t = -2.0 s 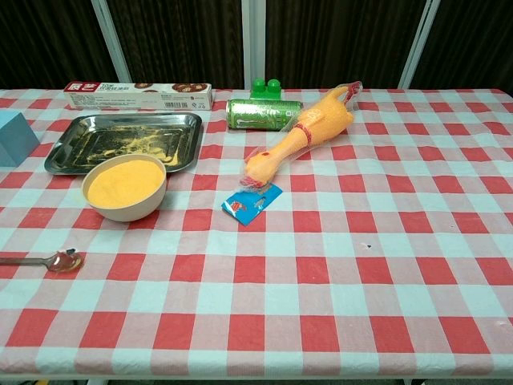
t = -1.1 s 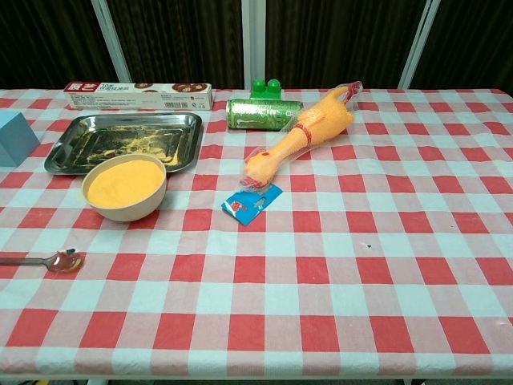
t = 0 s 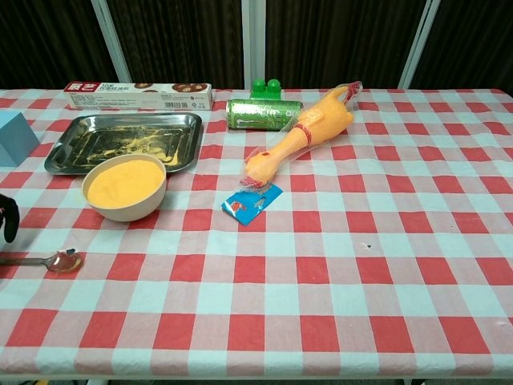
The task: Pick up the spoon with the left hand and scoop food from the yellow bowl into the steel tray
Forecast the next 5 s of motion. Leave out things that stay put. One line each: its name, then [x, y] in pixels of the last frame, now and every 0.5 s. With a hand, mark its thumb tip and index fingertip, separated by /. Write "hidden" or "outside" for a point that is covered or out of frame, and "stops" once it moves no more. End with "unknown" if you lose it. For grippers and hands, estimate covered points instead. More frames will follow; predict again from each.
metal spoon: [38, 261] [38, 261] [36, 259] [29, 250] [23, 190] [56, 155] [85, 148] [100, 161] [102, 167] stops
left robot hand: [0, 258]/[9, 241] [6, 264]/[16, 250] [8, 262]/[16, 249] [2, 250]/[7, 239] [0, 182]/[1, 171] [31, 143]/[37, 133] [59, 134]/[68, 126] [75, 144]/[88, 136] [80, 138]/[113, 117] [82, 159]/[103, 145] [79, 167]/[94, 154]

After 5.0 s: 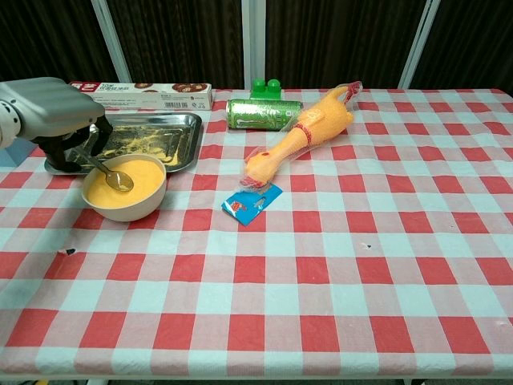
metal spoon: [102, 168] [102, 168] [99, 164] [97, 138] [107, 148] [114, 162] [115, 167] [115, 162] [110, 153] [115, 168] [115, 169]
left robot hand: [79, 168]/[94, 154] [84, 164]/[95, 156] [83, 159]/[91, 152] [75, 124]/[84, 116] [89, 133]/[98, 125] [99, 148]/[108, 140] [98, 153]/[107, 145] [93, 148]/[102, 140] [90, 139]/[99, 131] [99, 156]/[107, 148] [95, 159]/[104, 150]

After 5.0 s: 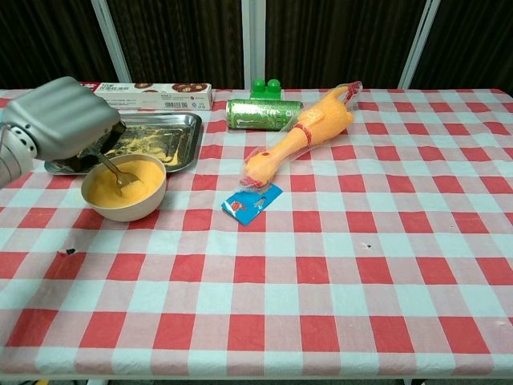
metal spoon: [115, 169] [106, 154] [105, 155] [108, 158] [102, 133] [108, 147] [108, 144] [104, 140] [119, 128] [106, 116] [110, 139]
left robot hand: [95, 159]/[104, 150] [83, 144]/[92, 136] [87, 142]/[96, 133] [94, 145]/[103, 137] [85, 120]/[95, 112] [92, 134]/[102, 126] [91, 131]/[101, 123] [88, 127]/[98, 119] [95, 114]/[105, 105] [87, 114]/[94, 105] [81, 111]/[95, 94]

